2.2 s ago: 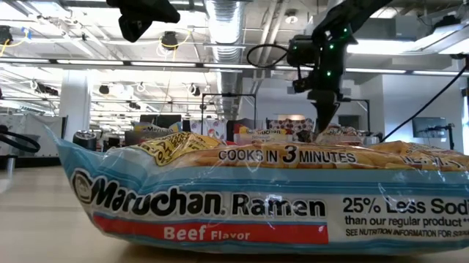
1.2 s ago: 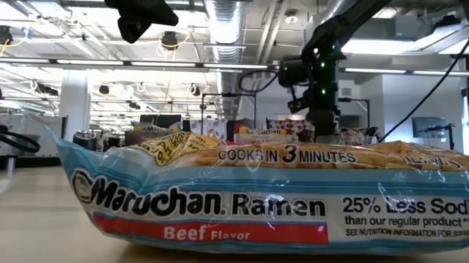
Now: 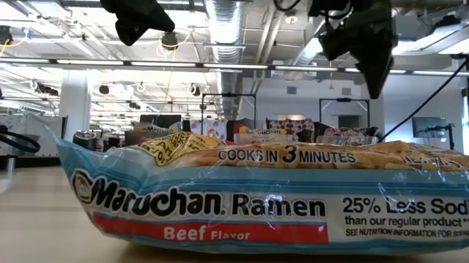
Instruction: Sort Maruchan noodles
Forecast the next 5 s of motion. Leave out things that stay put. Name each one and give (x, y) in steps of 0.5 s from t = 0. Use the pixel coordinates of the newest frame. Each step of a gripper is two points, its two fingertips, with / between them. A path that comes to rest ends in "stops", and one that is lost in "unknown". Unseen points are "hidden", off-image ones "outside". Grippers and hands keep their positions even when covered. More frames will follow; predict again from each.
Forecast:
red and yellow Maruchan ramen packet: hidden hidden hidden hidden hidden hidden hidden (309, 106) (278, 95) (270, 104) (265, 121)
robot's left gripper: (173, 27)/(173, 27) (172, 29)/(172, 29) (172, 30)/(172, 30) (172, 30)/(172, 30) (170, 33)/(170, 33) (170, 33)/(170, 33) (170, 33)/(170, 33) (170, 33)/(170, 33) (170, 33)/(170, 33) (170, 33)/(170, 33) (165, 40)/(165, 40)
robot's right gripper: (371, 94)/(373, 99) (369, 100)/(385, 106) (366, 124)/(386, 128) (366, 155)/(385, 154) (367, 169)/(381, 167) (365, 162)/(366, 162) (344, 121)/(344, 121) (308, 91)/(308, 91) (275, 82)/(275, 82) (275, 94)/(275, 94) (269, 110)/(269, 110)

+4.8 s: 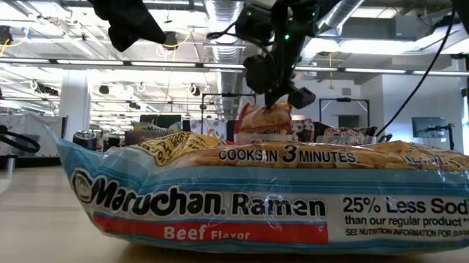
red and yellow Maruchan ramen packet: (265, 119) (265, 124) (265, 129) (265, 129) (265, 129) (263, 132) (264, 135) (263, 136) (259, 142) stops
robot's left gripper: (165, 39)/(165, 39) (165, 40)/(165, 40) (165, 40)/(165, 40) (165, 40)/(165, 40) (165, 40)/(165, 40) (164, 40)/(164, 40) (164, 41)/(164, 41) (163, 43)/(163, 43) (163, 43)/(163, 43) (163, 43)/(163, 43) (160, 47)/(160, 47)
robot's right gripper: (269, 107)/(269, 107) (269, 111)/(268, 110) (271, 107)/(267, 103) (271, 89)/(271, 87) (273, 114)/(274, 114) (271, 136)/(272, 136) (265, 120)/(266, 120) (273, 124)/(275, 124) (273, 142)/(275, 142) (276, 133)/(278, 133) (291, 108)/(292, 109)

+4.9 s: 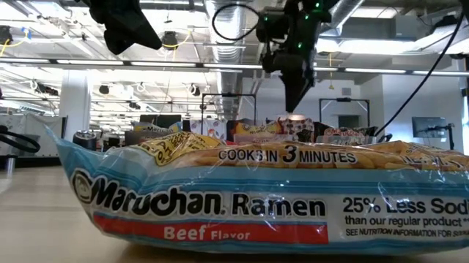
blue Maruchan beef ramen packet: (273, 194) (273, 194) (273, 194) (273, 194) (273, 194) (273, 194) (273, 194) (273, 194) (273, 194) (273, 194) (268, 164)
robot's left gripper: (161, 45)/(161, 45) (158, 49)/(158, 49) (161, 49)/(160, 38) (185, 4)/outside outside outside (234, 8)/outside (248, 60)/(245, 33) (280, 76)/(283, 50) (270, 102)/(272, 81) (263, 160)/(265, 148)
robot's right gripper: (287, 112)/(289, 113) (310, 99)/(310, 100) (327, 86)/(327, 88) (337, 31)/(337, 33) (345, 13)/(345, 16) (350, 10)/(350, 13) (350, 11)/(349, 13) (349, 10)/(349, 13) (349, 10)/(349, 13) (347, 9)/(346, 12) (345, 9)/(345, 11)

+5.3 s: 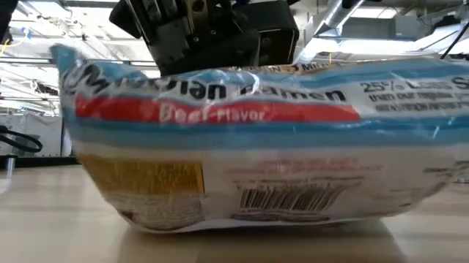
blue Maruchan beef ramen packet: (264, 142) (242, 147) (219, 153) (201, 143) (188, 116) (175, 110) (162, 104) (159, 113) (158, 125) stops
robot's left gripper: (251, 203)/(252, 196) (242, 206)/(242, 205) (230, 154)/(230, 154) (207, 109)/(207, 109) (195, 85)/(195, 85) (180, 71)/(180, 71) (168, 82)/(168, 82) (166, 97)/(166, 97) (168, 111)/(168, 111) stops
robot's right gripper: (344, 7)/(344, 10) (342, 8)/(342, 11) (338, 10)/(337, 13) (335, 12)/(335, 14) stops

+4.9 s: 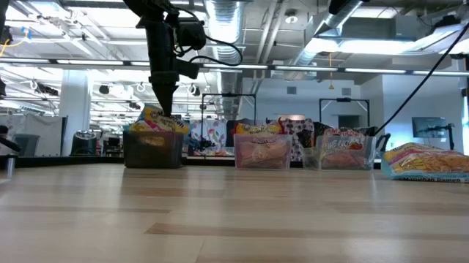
blue Maruchan beef ramen packet: (157, 128) (158, 129) (158, 129) (157, 131) (156, 136) (155, 140) stops
robot's left gripper: (169, 114)/(170, 114) (168, 95)/(169, 96) (147, 108)/(147, 106) (147, 123)/(147, 123) (135, 135)/(136, 136) (143, 123)/(144, 124) (135, 111)/(136, 110) (107, 95)/(112, 93) (107, 67)/(114, 59) (59, 37)/(63, 27) outside
robot's right gripper: (332, 13)/(332, 15) (332, 15)/(332, 17) (328, 19)/(328, 21) (329, 19)/(329, 21) (329, 19)/(329, 21) (329, 19)/(329, 21) (329, 19)/(329, 21) (329, 17)/(329, 23) (332, 19)/(331, 24) (333, 20)/(332, 24) (336, 21)/(332, 25)

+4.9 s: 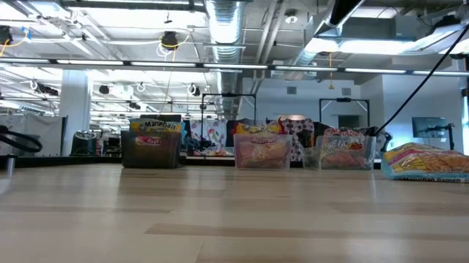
black Maruchan fire noodle packet: hidden hidden hidden hidden hidden hidden hidden hidden (3, 153) (37, 120) (106, 91)
robot's left gripper: outside outside outside outside outside outside outside outside outside (37, 100)/(37, 100) (114, 75)/(114, 75)
robot's right gripper: (336, 21)/(333, 25) (336, 21)/(332, 25) (334, 20)/(331, 24) (332, 19)/(329, 23) (332, 19)/(329, 23) (333, 19)/(329, 23) (332, 18)/(329, 23) (329, 16)/(327, 21) (327, 15)/(325, 20) (336, 2)/(334, 8) outside

